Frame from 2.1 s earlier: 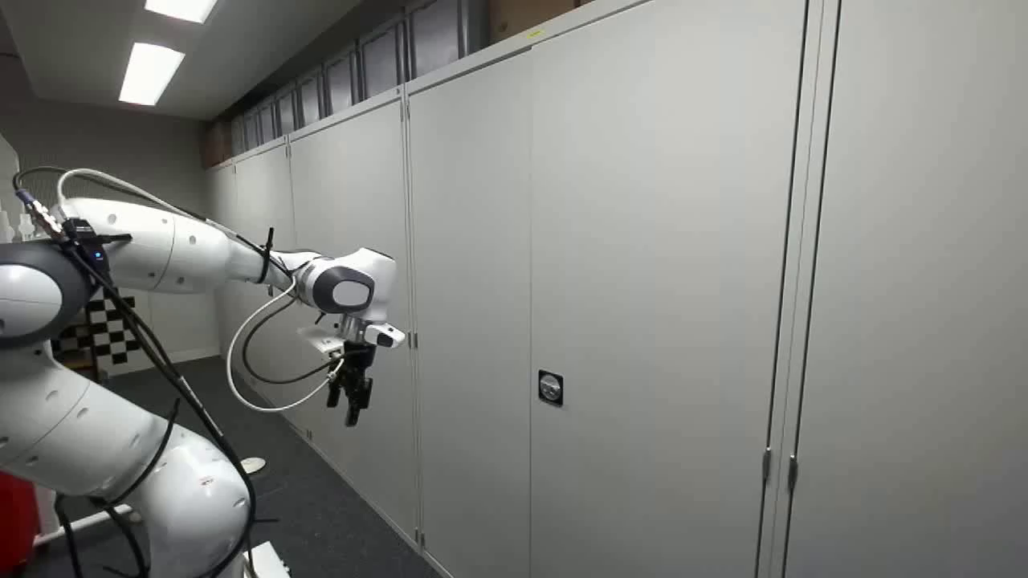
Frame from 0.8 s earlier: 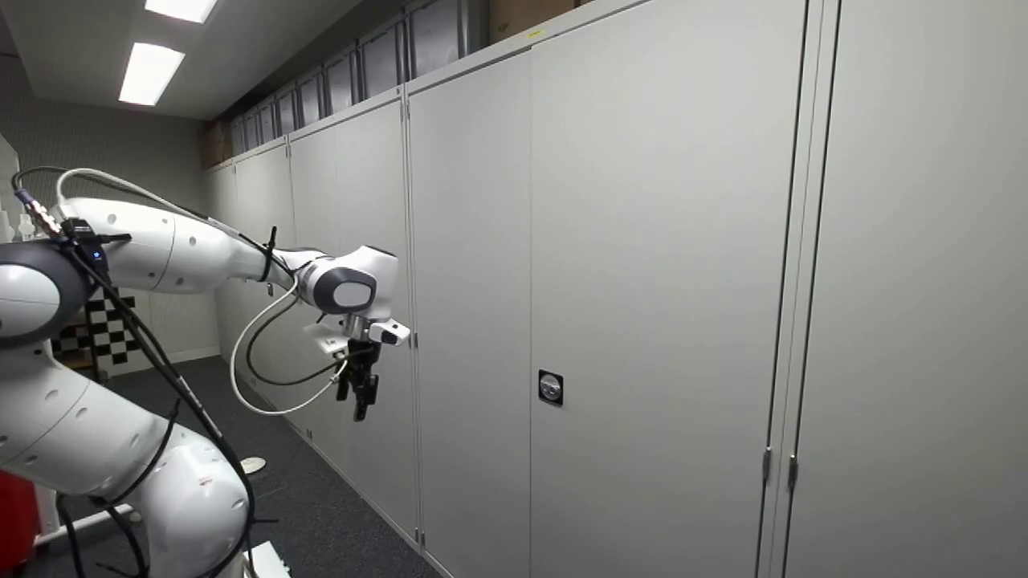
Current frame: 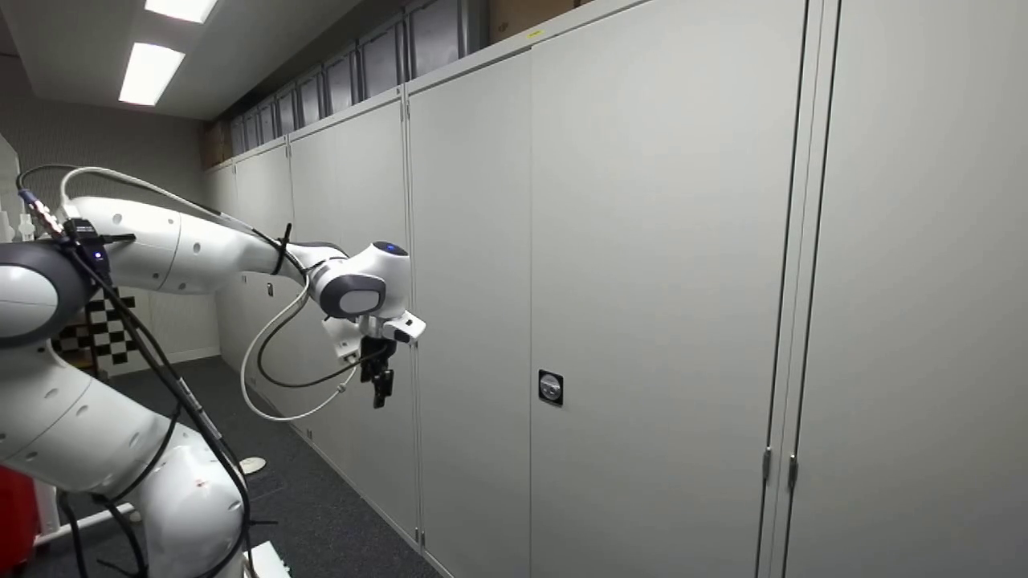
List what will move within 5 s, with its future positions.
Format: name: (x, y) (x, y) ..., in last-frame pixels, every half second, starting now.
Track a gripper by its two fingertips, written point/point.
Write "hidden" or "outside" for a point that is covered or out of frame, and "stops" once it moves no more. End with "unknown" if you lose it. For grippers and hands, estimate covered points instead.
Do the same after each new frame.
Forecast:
gripper: (380, 407)/(367, 383) (388, 406)/(377, 379) (389, 406)/(378, 379) (389, 406)/(379, 379) (389, 406)/(378, 379) (396, 404)/(385, 377) (407, 397)/(399, 368) (424, 391)/(420, 361) (444, 391)/(442, 359) (462, 392)/(463, 358) (475, 388)/(478, 355)

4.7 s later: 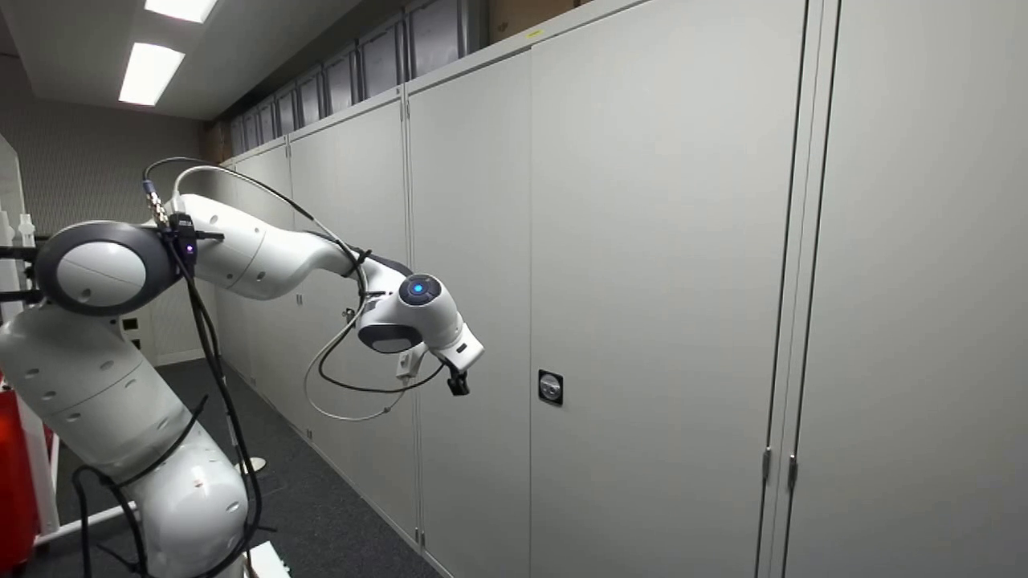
gripper: (467, 392)/(469, 358) (478, 387)/(480, 353) (489, 390)/(490, 355) (497, 396)/(498, 362) (504, 401)/(505, 368) (515, 398)/(514, 366) (514, 401)/(513, 368) (518, 393)/(519, 360) (524, 398)/(524, 364) (525, 404)/(526, 371) (519, 410)/(524, 377)

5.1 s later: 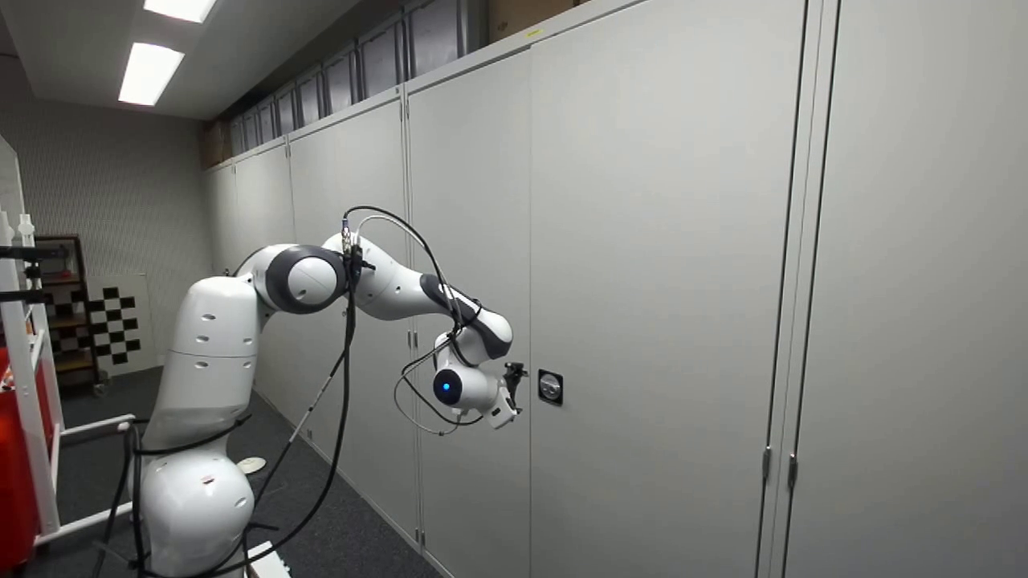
gripper: (518, 410)/(524, 378) (522, 404)/(527, 373) (523, 402)/(527, 371) (529, 405)/(532, 374) (531, 407)/(535, 376) (531, 407)/(535, 376) (530, 407)/(534, 376) (530, 406)/(534, 375) (529, 401)/(532, 373) (533, 396)/(535, 372) (537, 399)/(539, 375)

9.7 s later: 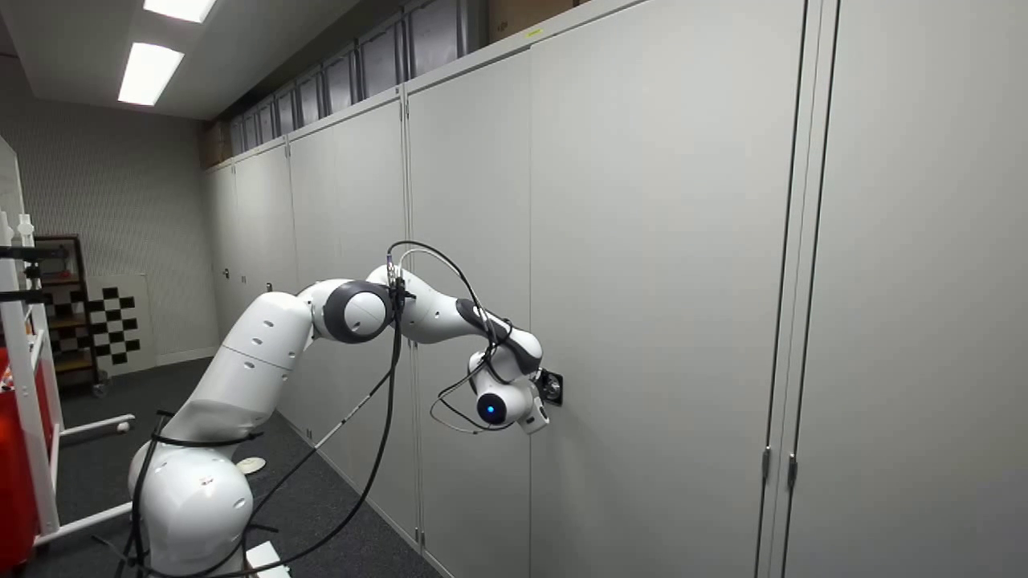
grey cabinet door: (655, 295) (653, 295) (650, 295) (647, 295) (645, 295) (644, 295) (642, 295) (641, 295) stops
gripper: (546, 393)/(548, 383) (544, 394)/(545, 384) (537, 397)/(539, 387) (532, 400)/(534, 390) (529, 402)/(530, 392) (527, 404)/(528, 393) (524, 405)/(526, 395) (521, 408)/(523, 397) (518, 410)/(519, 399) (514, 413)/(516, 402) (510, 417)/(512, 406)

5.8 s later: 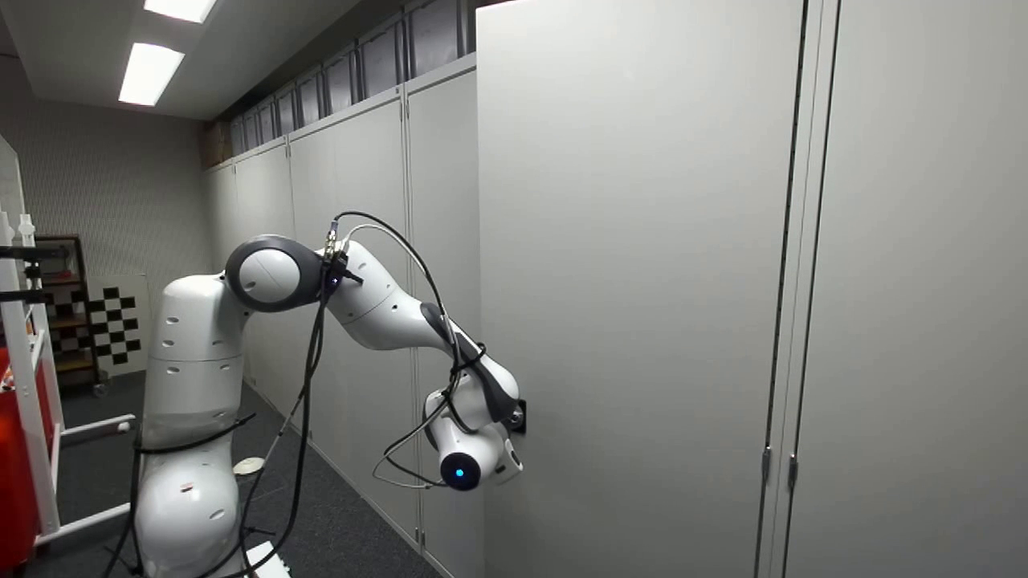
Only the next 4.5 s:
gripper: (505, 423)/(507, 411) (502, 426)/(504, 414) (500, 429)/(502, 417) (498, 432)/(500, 420) (495, 437)/(497, 425) (494, 441)/(496, 428) (495, 443)/(498, 430) (525, 386)/(525, 374) (526, 384)/(526, 355) (523, 388)/(522, 350)

